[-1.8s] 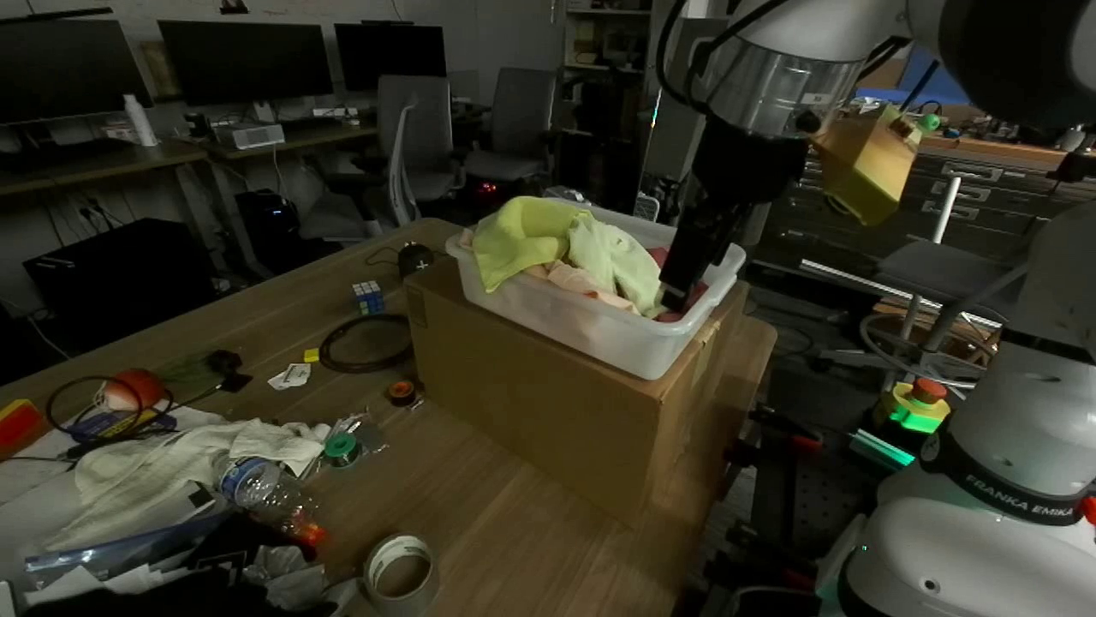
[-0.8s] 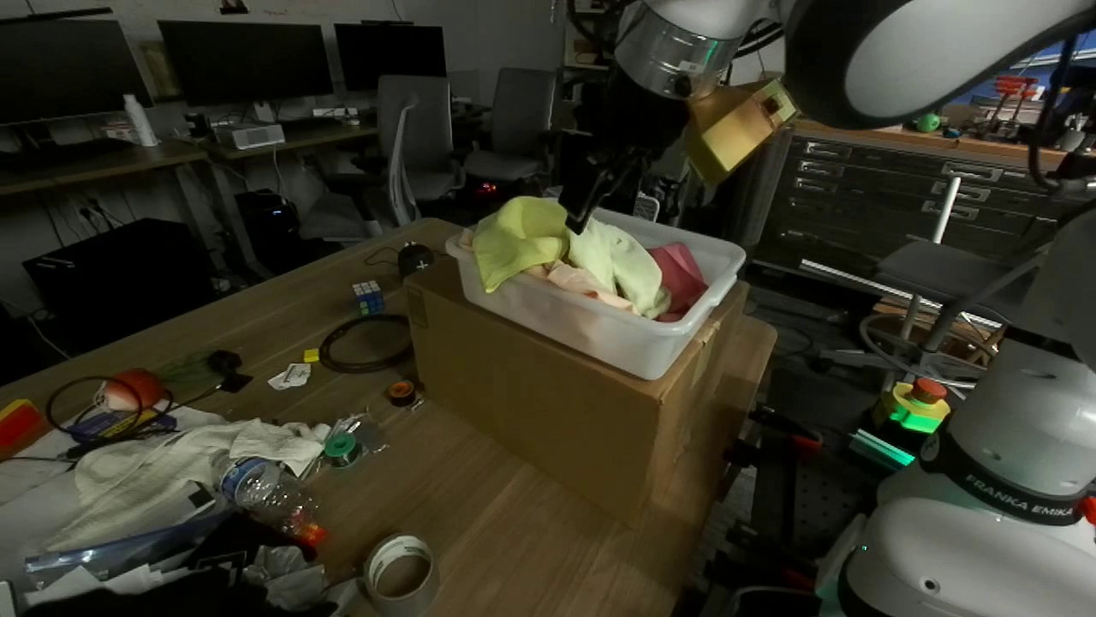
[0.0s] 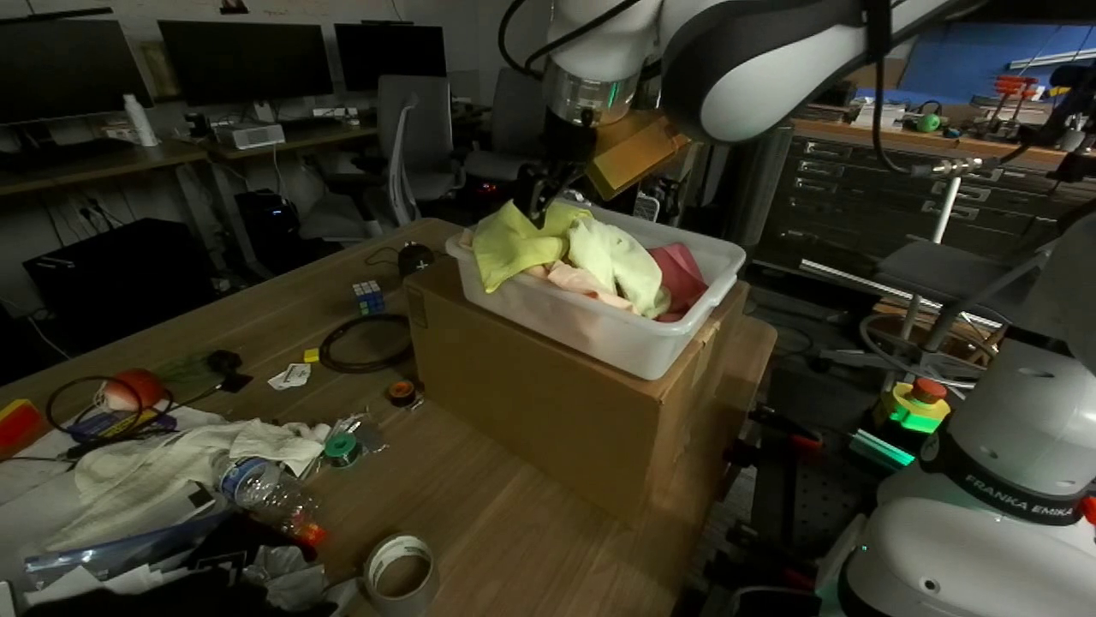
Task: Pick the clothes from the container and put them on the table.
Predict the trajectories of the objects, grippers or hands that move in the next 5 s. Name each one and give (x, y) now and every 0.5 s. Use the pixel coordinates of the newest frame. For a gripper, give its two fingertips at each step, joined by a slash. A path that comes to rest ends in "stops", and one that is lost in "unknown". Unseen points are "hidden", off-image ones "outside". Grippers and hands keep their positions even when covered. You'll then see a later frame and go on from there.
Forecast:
yellow cloth: (526, 240) (527, 238) (528, 235) (527, 230) (522, 185) (527, 81) (495, 94) (407, 216) (368, 394) (397, 509) (438, 579)
pale green towel: (613, 262) (613, 262) (613, 262) (613, 259) (605, 230) (584, 160) (563, 179) (504, 310) (492, 437) (526, 514) (562, 586)
gripper: (585, 189)/(537, 220) (583, 193)/(536, 219) (566, 206)/(547, 216) (556, 208)/(552, 209) (553, 141)/(549, 141) (577, 20)/(572, 19) outside (459, 113)/(452, 113) (371, 246)/(365, 250) (429, 249)/(393, 291) (539, 160)/(479, 196)

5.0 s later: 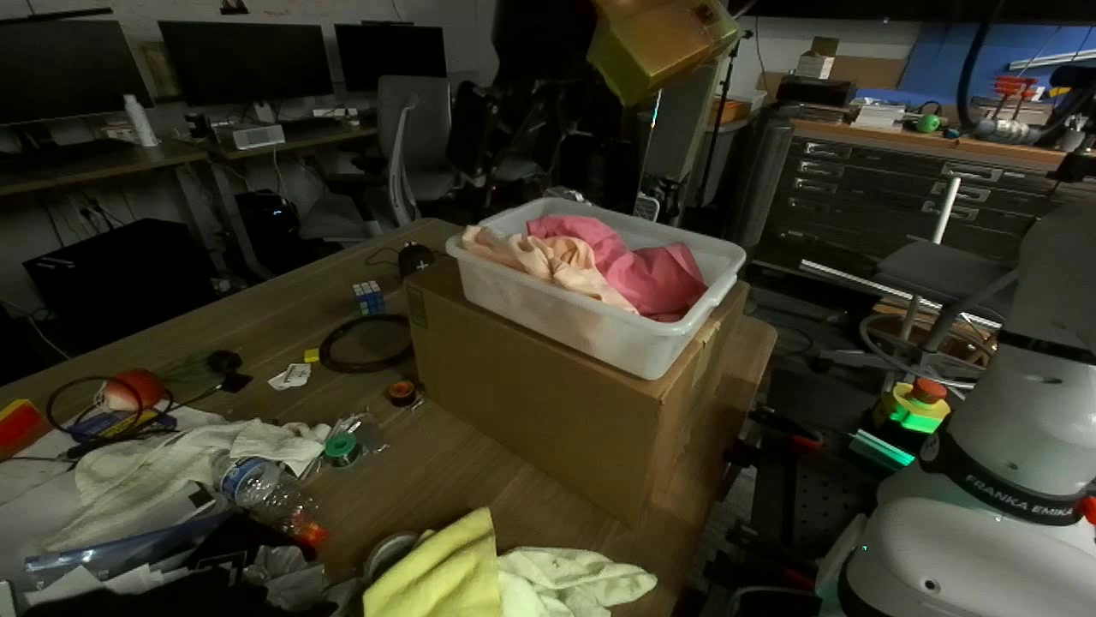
peach shirt: (551, 267) (551, 267) (551, 267) (551, 267) (551, 269) (551, 271) (553, 269) (547, 246) (539, 219) (534, 199) (530, 194)
pink shirt: (637, 271) (637, 271) (637, 271) (637, 271) (637, 271) (637, 271) (636, 271) (605, 226) (570, 175) (573, 147) (575, 138)
gripper: (539, 160)/(479, 196) (627, 183)/(572, 210) (636, 193)/(592, 225) (596, 189)/(563, 225) (575, 217)/(551, 254) (579, 234)/(558, 270) (571, 249)/(562, 264) (559, 225)/(555, 229) (556, 105)/(550, 107) outside (562, 1)/(554, 0)

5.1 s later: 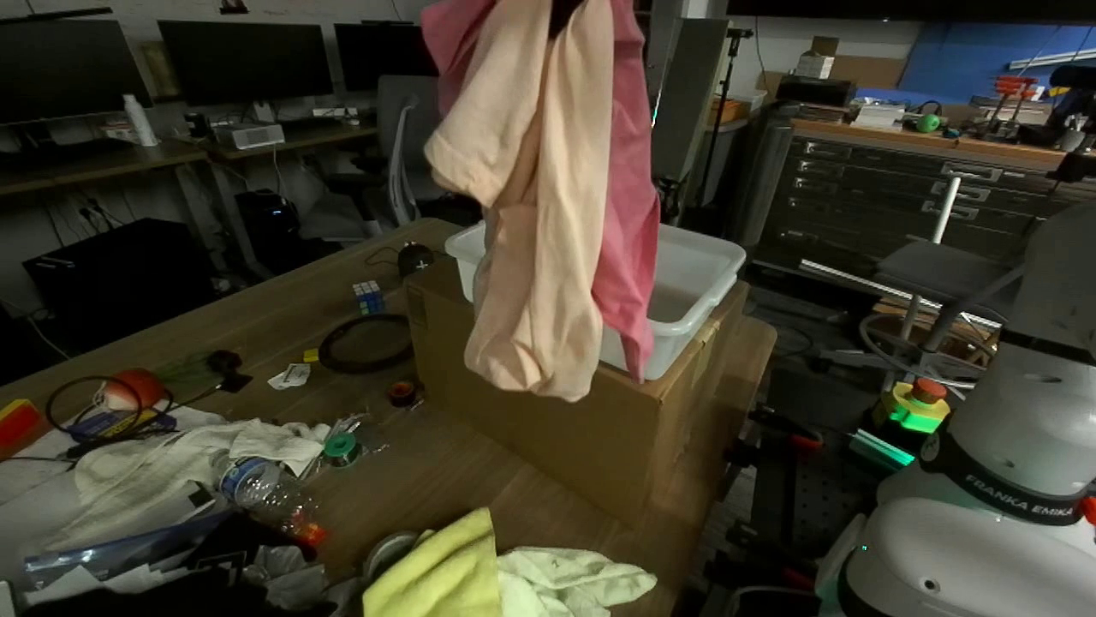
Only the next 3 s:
peach shirt: (529, 194) (500, 395) (510, 553) hidden hidden hidden hidden
pink shirt: (575, 137) (482, 287) (498, 471) (532, 556) (539, 569) (545, 579) (545, 579)
gripper: (553, 20)/(546, 20) (498, 168)/(492, 174) (473, 281)/(469, 301) (494, 220)/(482, 286) (544, 138)/(500, 193) (668, 117)/(619, 164) (749, 101)/(702, 128)

